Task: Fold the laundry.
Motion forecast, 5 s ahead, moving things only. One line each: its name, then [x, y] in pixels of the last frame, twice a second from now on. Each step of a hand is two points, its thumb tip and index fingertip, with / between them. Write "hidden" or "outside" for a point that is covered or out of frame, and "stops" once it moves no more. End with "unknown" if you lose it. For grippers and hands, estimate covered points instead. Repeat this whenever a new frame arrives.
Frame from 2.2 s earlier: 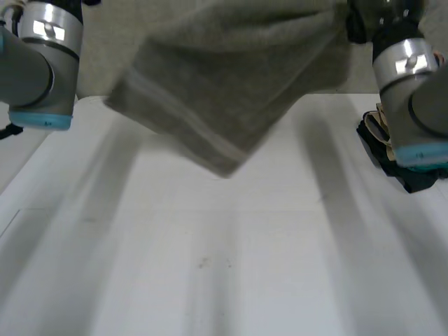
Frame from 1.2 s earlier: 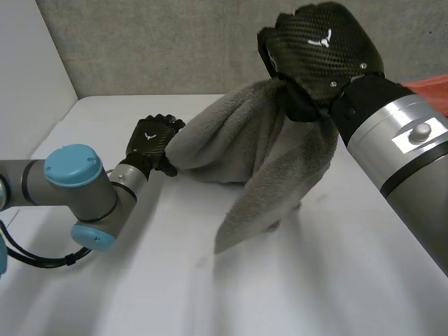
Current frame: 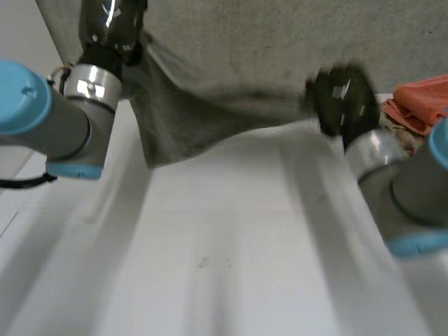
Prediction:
grey-brown towel: [206, 112] [255, 186] [251, 186] [247, 183] [254, 206] [250, 145] [242, 114] [234, 176] [234, 173] [238, 212] [239, 134]
left robot hand: [137, 56]/[145, 24] [160, 129]/[171, 102] [150, 140]/[162, 112] [147, 140]/[160, 112] [135, 172]/[148, 150] [131, 131]/[141, 106] [130, 122]/[136, 94] [129, 210]/[130, 178] [124, 205]/[122, 183] [79, 251]/[104, 223] [111, 127]/[122, 101]
right robot hand: [323, 129]/[310, 98] [311, 190]/[286, 127] [298, 228]/[274, 188] [297, 207]/[283, 183] [333, 218]/[307, 194] [345, 151]/[325, 123] [347, 129]/[335, 100] [343, 225]/[331, 201] [346, 216]/[337, 194] [389, 252]/[356, 224] [367, 132]/[352, 106]

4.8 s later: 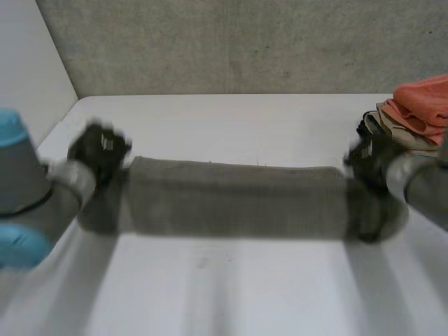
grey-brown towel: [242, 200] [234, 35] [245, 175] [248, 175] [249, 175] [245, 178] [242, 224] [249, 201] [249, 198] [250, 199] [260, 202]
left robot hand: [115, 178]/[128, 154] [104, 50]/[112, 21] [134, 188]/[148, 158] [127, 187]/[141, 158] [125, 187]/[139, 158] [110, 197]/[126, 168] [85, 260]/[113, 231] [132, 175]/[145, 149] [140, 164]/[154, 122] [141, 182]/[152, 125] [137, 186]/[145, 118]
right robot hand: [365, 186]/[348, 162] [370, 52]/[357, 21] [345, 224]/[325, 191] [357, 212]/[337, 171] [356, 196]/[335, 160] [362, 207]/[342, 188] [412, 260]/[382, 232] [363, 181]/[346, 148] [354, 172]/[342, 122] [380, 194]/[370, 162] [416, 206]/[403, 179]

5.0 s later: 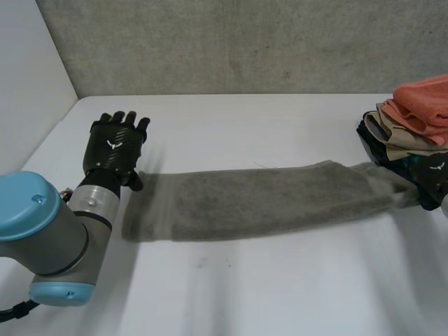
grey-brown towel: [262, 202] [206, 204] [193, 206] [193, 206] [188, 204] [227, 226] [234, 239] [225, 242] [224, 241] [222, 240] [220, 240]
left robot hand: [139, 188]/[147, 120] [97, 153]/[89, 80] [118, 161]/[119, 89] [161, 227]/[181, 166] [118, 199]/[128, 138] [141, 196]/[153, 130] [159, 194]/[167, 120] [185, 237]/[191, 165] [203, 257]/[217, 187] [205, 231]/[230, 159] [207, 204]/[243, 131]
right robot hand: [426, 205]/[413, 178] [197, 223]/[167, 194] [220, 208]/[188, 150] [254, 250]/[231, 206] [260, 243]/[239, 210] [286, 225]/[266, 193] [270, 226]/[246, 170] [259, 245]/[231, 181] [262, 259]/[231, 205] [251, 267]/[219, 215] [240, 275]/[207, 225]

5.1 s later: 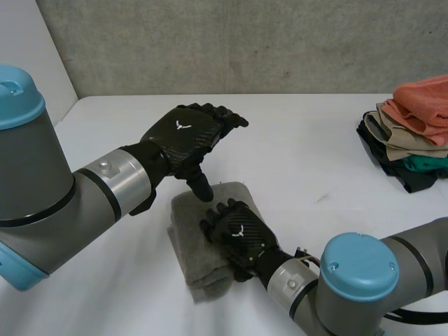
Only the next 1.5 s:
grey-brown towel: [220, 239] [224, 214] [227, 189] [339, 21]
left robot hand: [208, 198]/[246, 124] [204, 193]/[242, 117] [201, 187]/[238, 111] [184, 162]/[213, 82]
right robot hand: [238, 276]/[204, 228] [241, 240]/[214, 197] [244, 203]/[223, 167] [361, 32]/[343, 8]

